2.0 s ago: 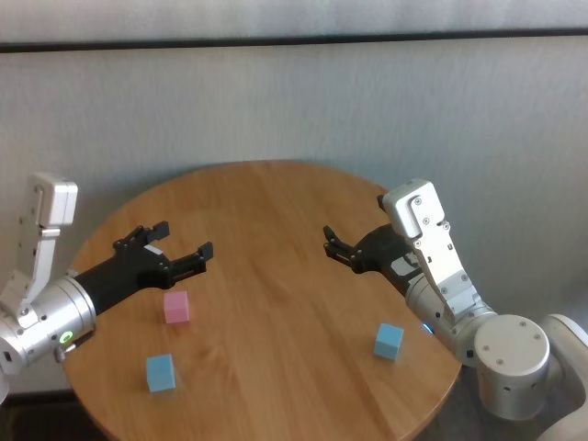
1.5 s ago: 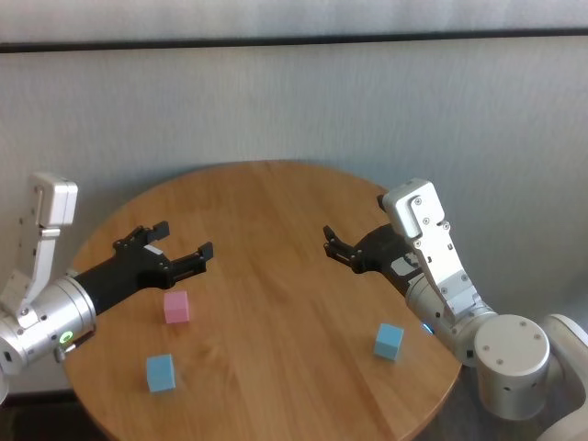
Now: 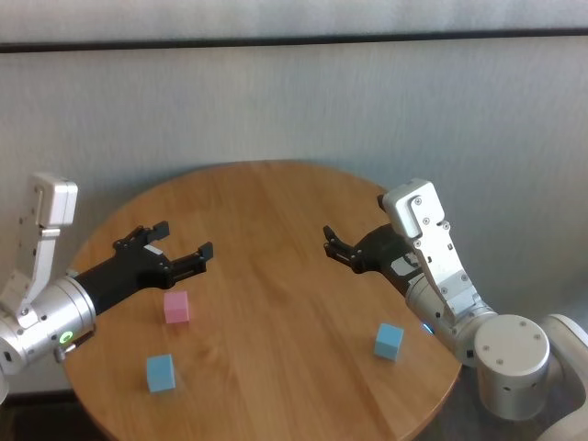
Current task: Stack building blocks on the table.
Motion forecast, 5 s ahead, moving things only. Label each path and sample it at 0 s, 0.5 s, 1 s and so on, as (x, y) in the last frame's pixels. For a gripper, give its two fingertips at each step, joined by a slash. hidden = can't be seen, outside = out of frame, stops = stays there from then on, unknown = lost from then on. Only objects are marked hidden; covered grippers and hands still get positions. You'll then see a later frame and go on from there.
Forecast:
robot's left gripper: (172, 229)/(213, 249) (180, 266)/(219, 290) (176, 304)/(219, 330) (160, 324)/(207, 349) (146, 335)/(196, 357) (149, 342)/(200, 360) (140, 350)/(192, 366) (138, 354)/(190, 370) (141, 355)/(193, 370) stops

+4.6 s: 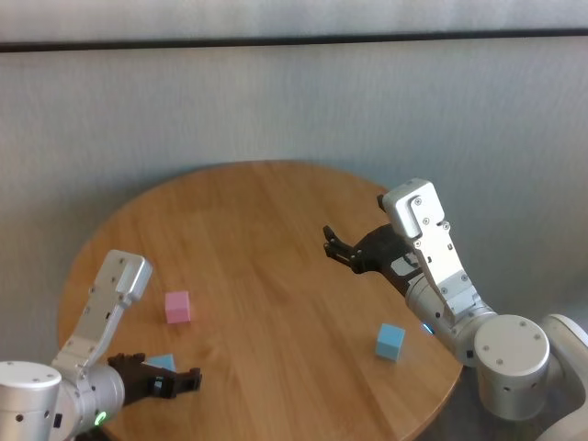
blue block: (161, 373) (161, 373) (163, 374) (182, 363) (218, 339) (271, 344) (260, 343) (254, 346) (250, 353) stops
robot's left gripper: (143, 356)/(194, 370) (146, 357)/(192, 370) (153, 358)/(185, 368) (169, 349)/(195, 357) (220, 327)/(244, 338) (262, 325)/(284, 340) (259, 326)/(278, 343) (254, 324)/(279, 346) (253, 303)/(290, 332) (210, 246)/(259, 271) (156, 230)/(211, 250)

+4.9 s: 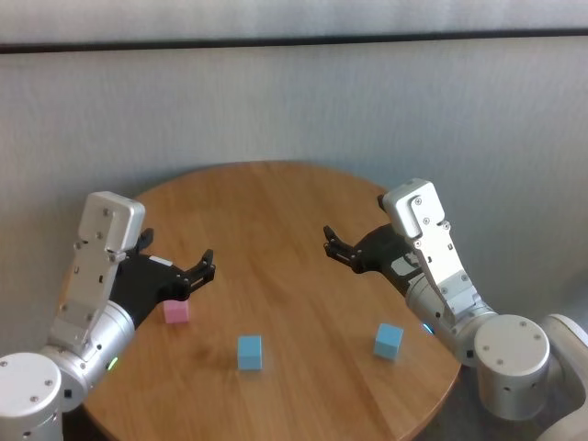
robot's right gripper: (324, 231)/(373, 203) (327, 251)/(375, 223) (345, 304)/(389, 271) (365, 341)/(405, 302) (366, 348)/(403, 310) (365, 354)/(398, 317) (364, 361)/(396, 324) stops

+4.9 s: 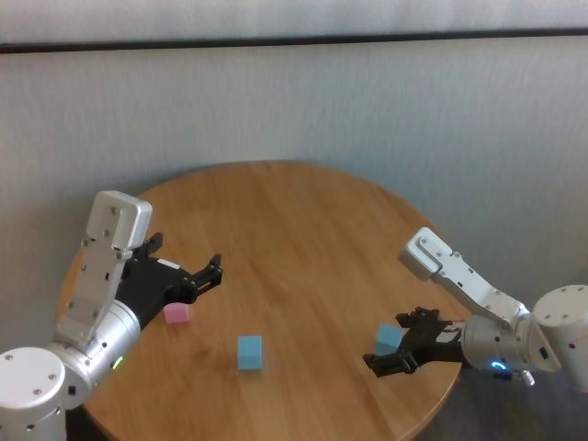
blue block: (389, 342) (388, 342) (386, 341) (357, 321) (289, 300) (257, 319) (252, 329) (252, 328) (249, 329) stops
robot's right gripper: (364, 361)/(395, 326) (366, 357)/(390, 329) (369, 350)/(384, 333) (335, 324)/(347, 310) (272, 312)/(284, 297) (242, 334)/(254, 317) (240, 342)/(251, 325) (239, 340)/(250, 324) (238, 342)/(249, 325) stops

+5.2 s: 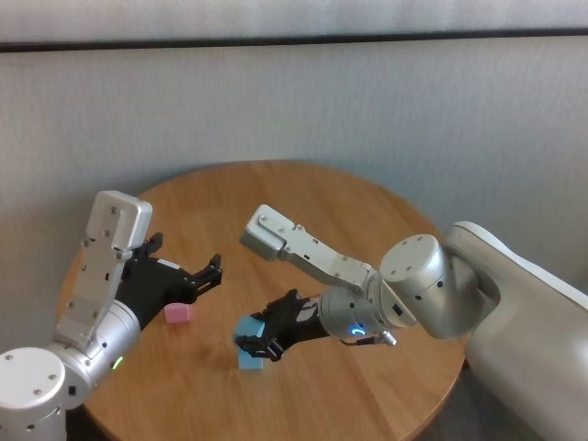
robot's left gripper: (159, 233)/(214, 253) (159, 233)/(214, 253) (159, 233)/(214, 253) (159, 233)/(214, 253) (159, 233)/(214, 253) (161, 233)/(215, 254) (176, 239)/(228, 260) (181, 256)/(233, 277) (176, 267)/(228, 284) (166, 269)/(218, 285) (160, 274)/(212, 288)
robot's right gripper: (237, 346)/(247, 329) (233, 350)/(249, 325) (230, 341)/(256, 303) (254, 294)/(289, 253) (318, 228)/(360, 192) (346, 191)/(393, 159) stops

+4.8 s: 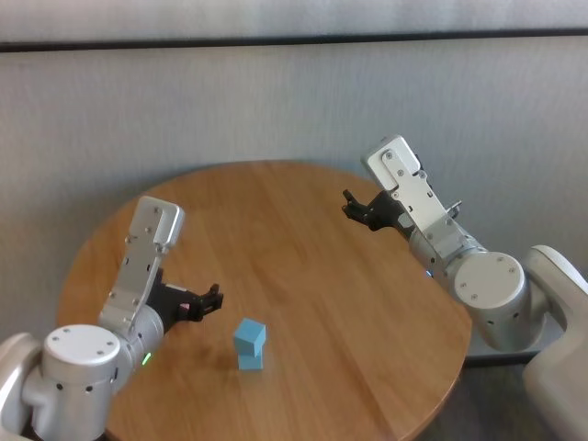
pink block: (176, 307) (176, 307) (176, 307) (176, 307) (176, 307) (176, 307) (176, 307) (180, 306) (183, 306) (185, 302) (183, 291)
robot's left gripper: (161, 272)/(213, 286) (157, 277)/(209, 290) (151, 279)/(203, 292) (148, 282)/(199, 294) (145, 285)/(196, 296) (146, 287)/(197, 297) (150, 287)/(195, 296) (158, 288)/(187, 294) (168, 289)/(188, 293) (183, 282)/(202, 288) (180, 269)/(200, 277)

